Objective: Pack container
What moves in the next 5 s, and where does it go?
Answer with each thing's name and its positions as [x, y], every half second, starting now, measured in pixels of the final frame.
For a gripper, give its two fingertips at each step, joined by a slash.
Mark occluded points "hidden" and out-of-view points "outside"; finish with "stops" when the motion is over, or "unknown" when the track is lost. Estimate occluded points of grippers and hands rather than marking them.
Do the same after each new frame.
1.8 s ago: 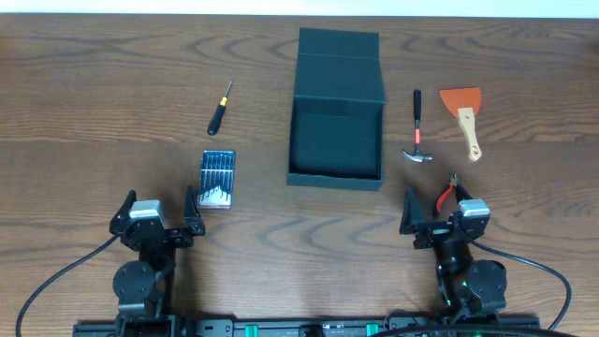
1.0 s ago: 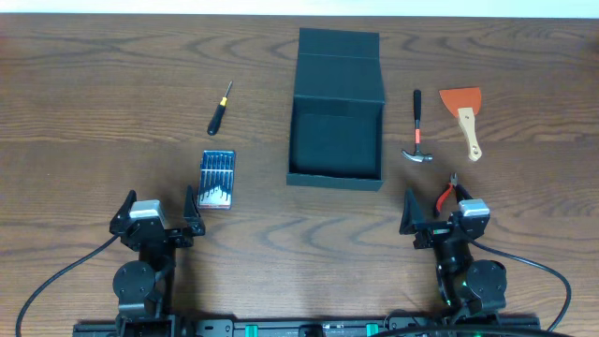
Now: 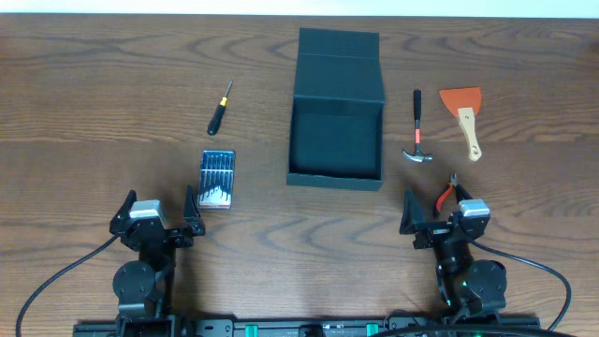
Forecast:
robot's left gripper: [136, 193]/[187, 188] [136, 193]/[187, 188] [141, 194]/[191, 188] [144, 143]/[195, 139] [160, 136]/[206, 129] [190, 148]/[233, 151] [185, 172]/[228, 173] [195, 183]/[236, 185] [198, 179]/[238, 183] [201, 181]/[235, 184] [203, 181]/[233, 184]

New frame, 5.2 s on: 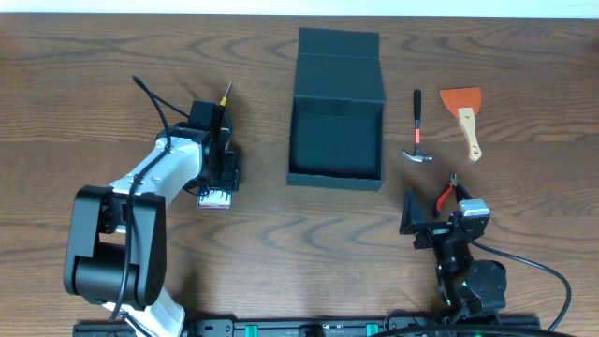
blue precision screwdriver set case: [216, 179] [216, 182] [212, 175] [213, 149] [243, 124] [271, 132] [300, 140] [322, 147] stops
robot's left gripper: [203, 181]/[232, 184] [204, 184]/[231, 186] [198, 177]/[226, 179] [189, 148]/[220, 150] [236, 113]/[268, 122] [299, 121]/[328, 134] [311, 129]/[338, 139] [310, 141]/[336, 150] [309, 145]/[335, 151] stops

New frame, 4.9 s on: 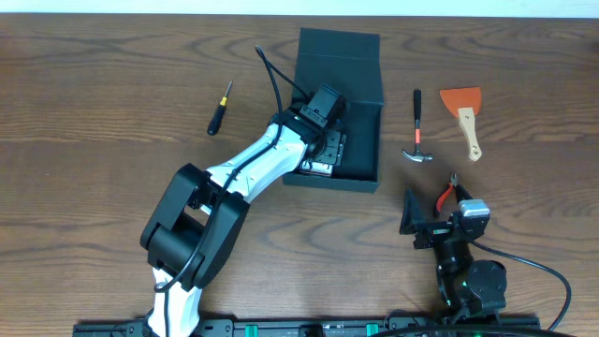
robot's left gripper: [306, 144]/[336, 150] [308, 138]/[339, 144] [293, 97]/[331, 105] [191, 79]/[238, 81] [184, 76]/[228, 88] [198, 108]/[237, 120] [199, 105]/[238, 117] [197, 109]/[236, 119] [201, 120]/[238, 130] stops

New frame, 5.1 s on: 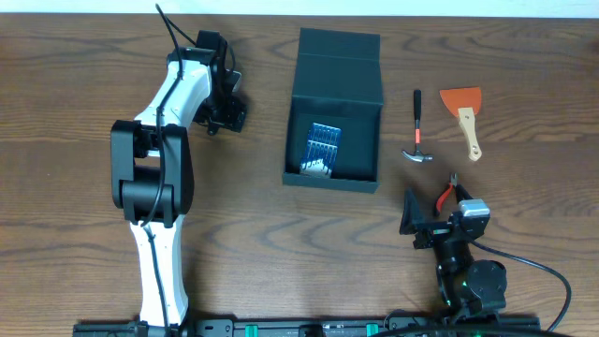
black and yellow screwdriver: [220, 110] [220, 110] [222, 112] [221, 112] [220, 109] hidden hidden hidden [316, 146] [309, 146] [302, 147]
robot's left gripper: [206, 120]/[237, 129] [213, 121]/[230, 126] [218, 124]/[224, 126] [218, 125]/[223, 126] [215, 112]/[220, 113] [231, 101]/[236, 103] [301, 126]/[306, 129] [318, 138]/[324, 140] [315, 152]/[320, 154] [303, 154]/[308, 155] [293, 150]/[306, 153]

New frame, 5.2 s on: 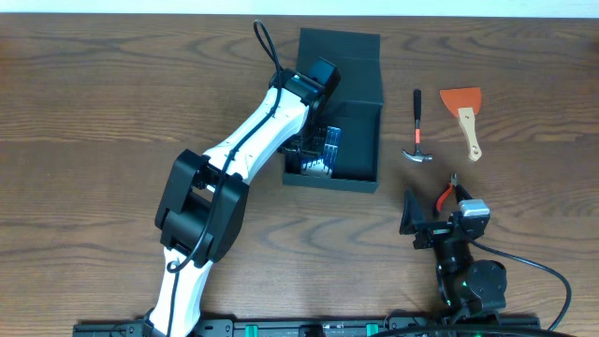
robot's left gripper: [293, 150]/[306, 153] [304, 106]/[326, 110] [176, 54]/[230, 49] [105, 65]/[168, 49] stops
robot's right gripper: [409, 190]/[456, 186] [409, 190]/[456, 186] [409, 190]/[456, 186] [409, 189]/[457, 186] [447, 181]/[502, 191] [443, 168]/[501, 172] [424, 158]/[475, 163] [416, 156]/[464, 164] [415, 153]/[459, 161] [409, 142]/[452, 149] [406, 139]/[448, 147]

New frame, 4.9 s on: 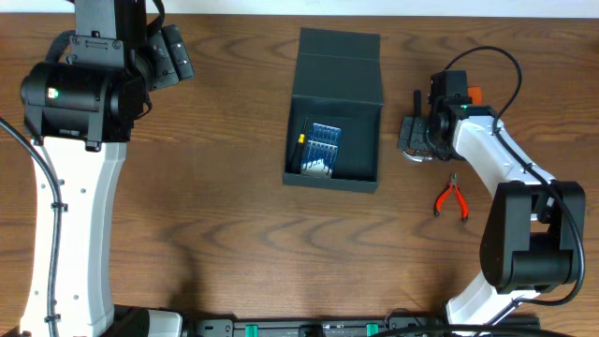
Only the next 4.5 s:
robot's right gripper: [406, 139]/[448, 147] [396, 149]/[437, 156] [393, 148]/[433, 156] [396, 150]/[437, 160] [399, 153]/[440, 164] [405, 152]/[445, 166] [405, 153]/[442, 165] [403, 154]/[443, 164] stops

